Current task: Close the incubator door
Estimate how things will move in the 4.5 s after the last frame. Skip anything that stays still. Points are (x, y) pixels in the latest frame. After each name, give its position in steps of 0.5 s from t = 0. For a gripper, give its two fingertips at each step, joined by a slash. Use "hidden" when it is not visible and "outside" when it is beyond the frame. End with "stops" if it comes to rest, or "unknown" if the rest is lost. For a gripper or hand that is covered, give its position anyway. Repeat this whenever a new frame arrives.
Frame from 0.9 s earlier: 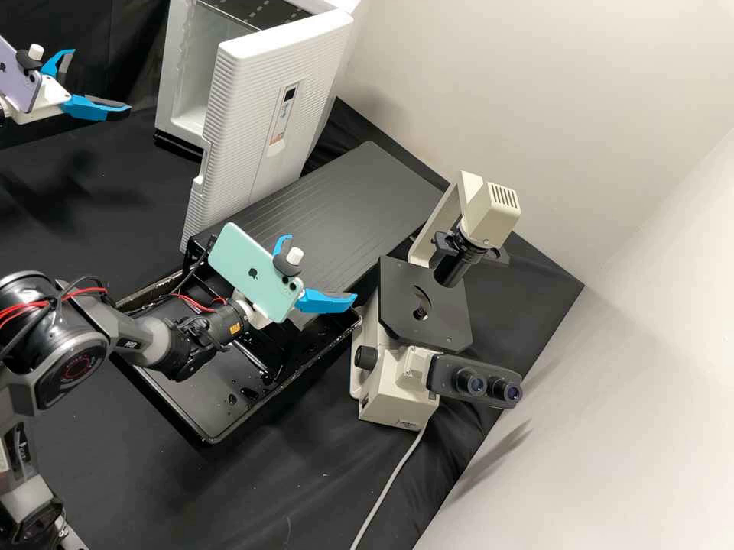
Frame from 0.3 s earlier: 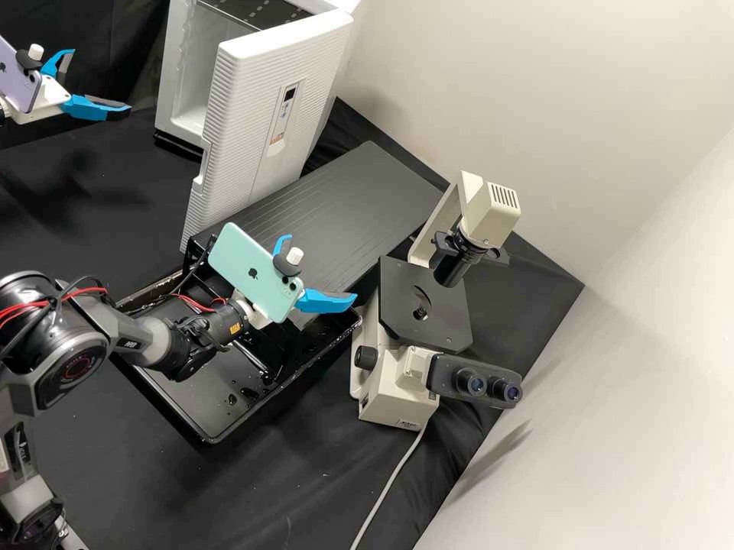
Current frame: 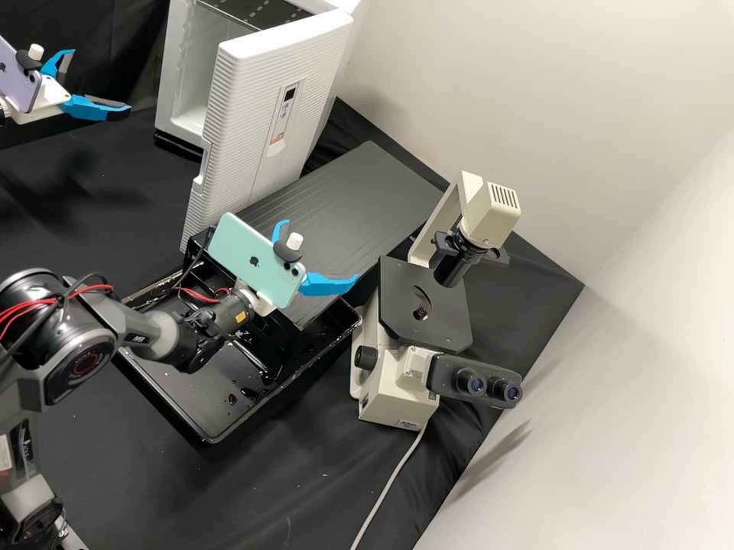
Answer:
white ribbed incubator door: (262, 126) (262, 126) (262, 126) (262, 126) (262, 126) (253, 115) (242, 101) (235, 87) (242, 77) (244, 74)
right gripper: (289, 221)/(359, 275) (333, 190)/(402, 240) (371, 153)/(439, 199) (383, 117)/(453, 157) (367, 80)/(441, 109) (330, 50)/(403, 68) (289, 22)/(362, 30) (255, 0)/(326, 0) stops

